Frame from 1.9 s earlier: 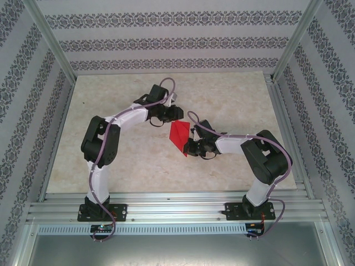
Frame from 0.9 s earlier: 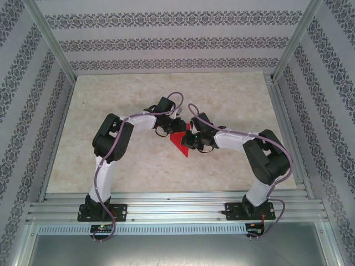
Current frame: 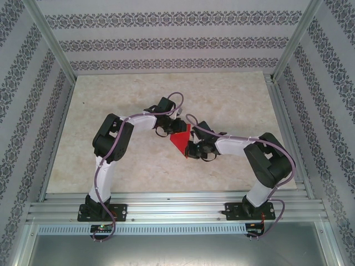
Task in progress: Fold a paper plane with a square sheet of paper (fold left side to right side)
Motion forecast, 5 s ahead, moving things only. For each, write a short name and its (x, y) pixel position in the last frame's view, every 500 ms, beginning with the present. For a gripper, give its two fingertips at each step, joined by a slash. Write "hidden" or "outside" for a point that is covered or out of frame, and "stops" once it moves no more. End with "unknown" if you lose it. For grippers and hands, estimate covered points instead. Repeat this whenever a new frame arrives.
red folded paper: (181, 137) (181, 137) (181, 137) (181, 137) (181, 137) (181, 137) (182, 137) (187, 117) (190, 108) (190, 114) (188, 124)
robot's left gripper: (182, 131)/(186, 131) (182, 132)/(186, 131) (183, 132)/(186, 131) (183, 132)/(187, 131) (181, 118)/(188, 115) (176, 133)/(182, 129) (183, 130)/(185, 129) (188, 106)/(188, 106) (189, 99)/(190, 98) (189, 100)/(190, 99) (140, 99)/(151, 93)
robot's right gripper: (186, 156)/(186, 156) (191, 160)/(191, 160) (184, 152)/(184, 152) (189, 160)/(189, 160) (195, 138)/(200, 140) (191, 133)/(196, 135) (197, 140)/(203, 143) (197, 129)/(207, 136) (189, 127)/(194, 132) (191, 127)/(191, 128) (193, 134)/(193, 134)

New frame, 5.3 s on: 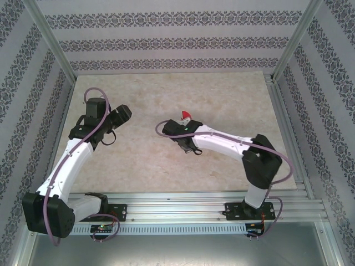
red folded paper: (187, 130) (186, 138) (185, 139) (185, 139) (186, 140) (186, 141) (186, 142) (186, 143) (186, 144) stops
robot's left gripper: (115, 121)/(128, 112) (119, 130)/(132, 121) (148, 139)/(157, 132) (174, 136)/(181, 131) (180, 135)/(181, 134) (182, 135)/(182, 135) (183, 136)/(183, 136) (182, 137)/(183, 137) (183, 138)/(183, 138) (182, 140)/(182, 140) (181, 141)/(182, 141)
robot's right gripper: (196, 141)/(196, 141) (182, 153)/(188, 148) (184, 139)/(200, 134) (201, 129)/(220, 130) (199, 134)/(206, 136) (190, 132)/(195, 135) (191, 133)/(192, 134) (190, 134)/(193, 135) (192, 136)/(194, 137) (193, 137)/(194, 138) (194, 139)/(194, 139)

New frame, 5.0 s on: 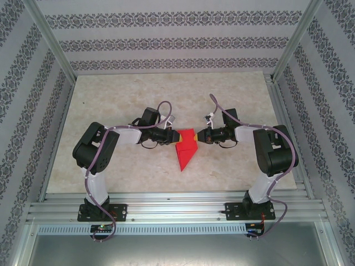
red folded paper: (186, 147) (188, 146) (188, 147) (188, 147) (188, 147) (189, 146) (190, 144) (192, 142) stops
robot's left gripper: (181, 141)/(182, 140) (168, 132)/(177, 133) (182, 159)/(192, 165) (180, 157)/(190, 162) (180, 158)/(187, 162) (182, 160)/(186, 162) (186, 157)/(186, 157) (190, 151)/(191, 151) (192, 154)/(192, 154) stops
robot's right gripper: (194, 139)/(194, 139) (197, 139)/(197, 139) (197, 142)/(197, 142) (197, 141)/(197, 141) (197, 142)/(197, 142) (197, 142)/(197, 142) (203, 133)/(208, 136) (195, 138)/(201, 141) (193, 140)/(199, 143) (197, 139)/(206, 145) (197, 137)/(204, 142)

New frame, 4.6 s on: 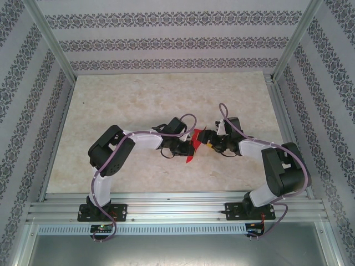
red folded paper: (195, 142) (193, 141) (191, 139) (190, 138) (189, 138) stops
robot's left gripper: (193, 155)/(193, 155) (194, 153)/(194, 153) (193, 152)/(196, 152) (190, 149)/(196, 149) (184, 138)/(187, 138) (185, 145)/(186, 144) stops
robot's right gripper: (197, 139)/(206, 145) (197, 138)/(203, 143) (197, 138)/(201, 143) (196, 138)/(201, 142) (196, 138)/(201, 142) (193, 139)/(198, 143) (191, 142)/(194, 145) (190, 146)/(193, 148) (191, 149)/(193, 151) (188, 149)/(189, 151) (187, 149)/(188, 151)

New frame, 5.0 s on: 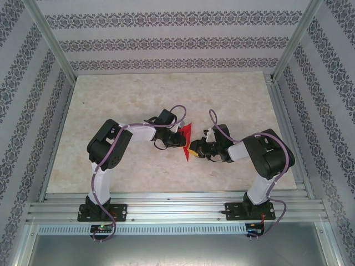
robot's left gripper: (185, 146)/(186, 146) (185, 146)/(186, 145) (185, 146)/(186, 145) (183, 145)/(185, 144) (180, 143)/(181, 143) (180, 145)/(181, 145) (181, 145)/(181, 145) (182, 145)/(182, 145) (181, 145)/(182, 145) (178, 144)/(180, 144) (176, 141)/(179, 141)

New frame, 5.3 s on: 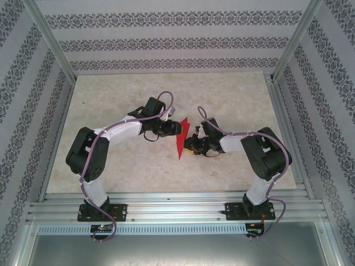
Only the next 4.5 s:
robot's left gripper: (175, 134)/(181, 133) (181, 135)/(188, 134) (183, 137)/(183, 137) (180, 136)/(181, 136) (179, 139)/(179, 139) (180, 136)/(180, 136) stops

